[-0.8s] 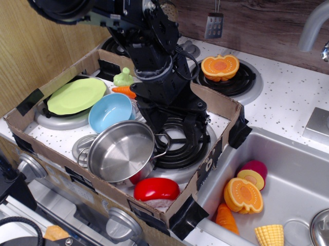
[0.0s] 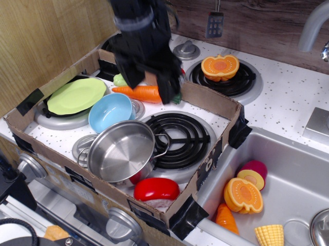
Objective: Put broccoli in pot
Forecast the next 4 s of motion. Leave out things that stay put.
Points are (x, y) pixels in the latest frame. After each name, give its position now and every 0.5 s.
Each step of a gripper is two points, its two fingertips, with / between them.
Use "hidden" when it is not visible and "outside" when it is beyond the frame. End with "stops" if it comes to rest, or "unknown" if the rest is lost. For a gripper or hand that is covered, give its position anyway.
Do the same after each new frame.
light green toy broccoli: (123, 78) (123, 78) (123, 78) (123, 78) (123, 78) (123, 77) (123, 80) (127, 87) (130, 94)
black robot gripper: (133, 88)/(167, 103) (116, 61)/(142, 76) (106, 56)/(128, 71) (105, 58)/(125, 74) (111, 66)/(125, 78) (116, 73)/(123, 80) (118, 76)/(124, 82) (121, 82)/(129, 89) (124, 88)/(135, 95)

